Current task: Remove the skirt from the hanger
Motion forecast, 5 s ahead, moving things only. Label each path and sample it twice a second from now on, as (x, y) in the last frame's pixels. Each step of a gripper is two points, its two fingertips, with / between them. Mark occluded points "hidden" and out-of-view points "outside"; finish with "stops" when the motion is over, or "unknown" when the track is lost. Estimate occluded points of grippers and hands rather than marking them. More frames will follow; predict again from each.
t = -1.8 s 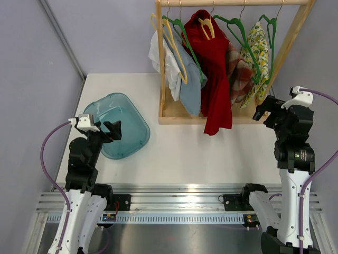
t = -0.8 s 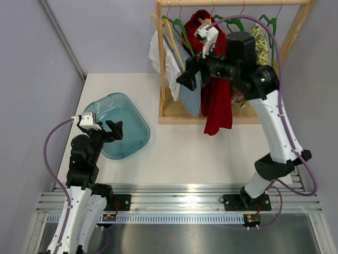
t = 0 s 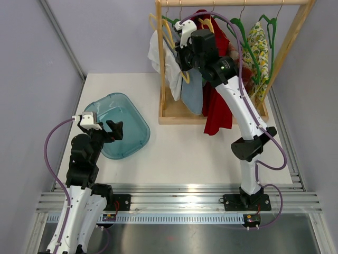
white skirt: (165, 63) (166, 63) (179, 82) (192, 103) (189, 129) (189, 133) (181, 134) (154, 159) (154, 168) (186, 158) (189, 159)
yellow hanger: (170, 43) (171, 41) (184, 61) (196, 83) (188, 110) (188, 114) (192, 113) (195, 114) (197, 106) (202, 81) (199, 62)
robot's left gripper: (103, 122)/(121, 121) (103, 122)/(122, 122) (110, 119)/(127, 121) (151, 126)/(164, 136) (180, 130)/(194, 137) (189, 131)/(190, 131) (163, 143)/(163, 143) (140, 142)/(140, 142) (156, 134)/(156, 134) (177, 145)/(186, 155) (160, 142)/(173, 157)
robot's right gripper: (177, 60)/(178, 59) (181, 54)/(181, 54) (195, 56)/(195, 56) (211, 98)/(211, 98) (209, 125)/(209, 125) (211, 122)/(211, 122) (213, 122)/(213, 122) (214, 123)/(214, 123) (214, 120)/(214, 120) (223, 91)/(223, 91) (223, 79)/(223, 79)

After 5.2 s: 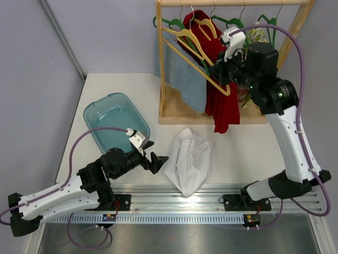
white skirt: (189, 160) (189, 160) (189, 160) (189, 160) (188, 160) (180, 155) (131, 116) (117, 118) (122, 130) stops
yellow hanger: (194, 55) (180, 38) (174, 40) (170, 42) stops
robot's left gripper: (154, 143)/(168, 156) (150, 145)/(165, 156) (151, 148)/(165, 158) (162, 150)/(177, 160) (183, 157)/(194, 164) (175, 143)/(175, 143) (115, 92)/(115, 92) (114, 105)/(114, 105) (106, 114)/(127, 112) (113, 125)/(133, 128) (115, 124)/(134, 128)
robot's right gripper: (210, 68)/(210, 68) (192, 49)/(192, 49) (183, 57)/(183, 57) (191, 85)/(207, 68) (212, 127)/(223, 109) (216, 131)/(229, 117) (217, 129)/(230, 119) (216, 132)/(229, 120) (215, 120)/(224, 106) (198, 67)/(206, 61) (195, 65)/(202, 61)

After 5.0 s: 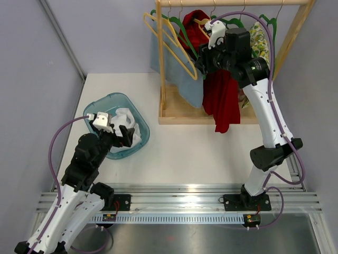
blue denim skirt: (179, 65) (185, 70) (188, 73) (194, 79) (205, 99) (215, 133) (212, 142) (204, 141) (183, 140) (170, 152) (181, 160)
green hanger: (180, 40) (182, 43) (184, 44) (194, 49) (205, 70) (209, 107) (204, 117) (201, 115) (194, 112) (213, 106) (212, 104)
robot's left gripper: (114, 124)/(134, 128) (116, 125)/(135, 128) (118, 125)/(136, 130) (117, 124)/(135, 128) (128, 125)/(144, 132) (168, 136)/(181, 148) (197, 136)/(211, 144) (205, 137)/(205, 137) (172, 137)/(172, 138) (160, 138)/(160, 138) (178, 139)/(179, 139)
robot's right gripper: (195, 65)/(202, 61) (198, 63)/(198, 63) (199, 62)/(199, 62) (207, 65)/(207, 65) (224, 90)/(224, 90) (231, 130)/(231, 130) (222, 137)/(222, 137) (226, 133)/(226, 133) (223, 128)/(223, 128) (229, 124)/(229, 124) (228, 123)/(228, 123)

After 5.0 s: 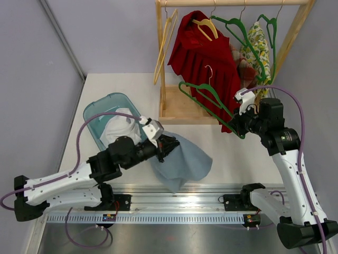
yellow hanger: (166, 42) (168, 44) (170, 44) (172, 44) (170, 43) (171, 43) (173, 44) stops
blue denim skirt: (182, 161) (206, 155) (206, 155) (206, 155) (206, 155) (206, 155) (202, 157) (194, 159) (147, 135) (106, 114) (112, 119)
green hanger: (212, 104) (211, 78) (203, 52) (194, 38) (187, 42) stops
robot's left gripper: (180, 140)/(181, 140) (172, 135)/(185, 153) (143, 139)/(159, 154) (143, 139)/(159, 153) (148, 141)/(164, 155) (187, 145)/(197, 163) (207, 157)/(207, 159) (189, 144)/(189, 144) (125, 106)/(126, 106) (102, 102)/(102, 102) (126, 116)/(126, 116)
robot's right gripper: (229, 123)/(229, 123) (231, 98)/(231, 98) (220, 73)/(220, 73) (208, 60)/(208, 60) (197, 71)/(212, 63) (212, 127)/(222, 108) (213, 150)/(222, 134) (216, 145)/(227, 131) (215, 149)/(226, 135) stops

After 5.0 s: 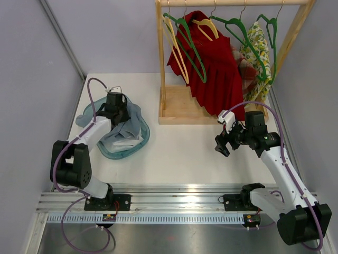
yellow hanger: (174, 44) (171, 44) (170, 44) (170, 44) (171, 44) (172, 43) (170, 43) (170, 44) (168, 44) stops
red pleated skirt: (210, 68) (210, 68) (210, 68) (209, 67) (208, 67) (210, 67) (217, 68) (223, 105) (219, 137) (211, 157) (206, 158)
yellow hanger: (209, 36) (209, 36) (209, 36) (208, 36) (207, 35) (210, 32) (216, 28) (219, 72) (207, 115) (191, 145) (188, 145)
robot's left gripper: (126, 116)/(126, 116) (112, 111)/(129, 106) (114, 113)/(131, 115) (119, 118)/(137, 124) (120, 119)/(137, 125) (120, 119)/(137, 125) (120, 119)/(137, 126) (126, 119)/(142, 128) (151, 127)/(160, 146) (176, 138)/(178, 158) (185, 144)/(185, 145)
robot's right gripper: (216, 149)/(226, 135) (216, 148)/(226, 134) (217, 128)/(228, 112) (220, 64)/(236, 57) (220, 53)/(222, 52) (222, 50)/(222, 50) (231, 48)/(231, 48) (236, 87)/(236, 87) (238, 137)/(238, 137) (219, 146)/(219, 146) (216, 146)/(216, 146)

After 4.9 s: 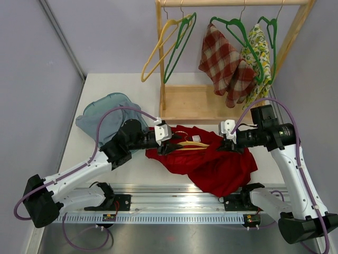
red pleated skirt: (207, 158) (205, 157) (200, 144) (199, 142) (198, 133) (215, 127) (232, 116) (218, 128) (206, 139) (219, 127) (214, 134)
yellow hanger: (188, 146) (189, 142) (190, 132) (191, 129) (189, 130) (187, 126) (196, 121) (194, 124) (191, 127) (191, 120) (190, 123)
robot's left gripper: (182, 138)/(184, 146) (185, 142)/(185, 142) (186, 131)/(186, 131) (188, 130)/(188, 130) (195, 123)/(195, 123) (196, 124)/(196, 124) (208, 112)/(209, 112) (195, 117)/(196, 117) (202, 121)/(203, 121) (208, 112)/(208, 112) (207, 113)/(207, 114)
robot's right gripper: (216, 147)/(216, 147) (213, 141)/(218, 125) (207, 121)/(218, 113) (212, 113)/(212, 113) (193, 110)/(193, 110) (212, 97)/(212, 97) (202, 103)/(202, 103) (209, 112)/(209, 112) (205, 114)/(205, 114) (208, 96)/(208, 96) (204, 110)/(204, 110)

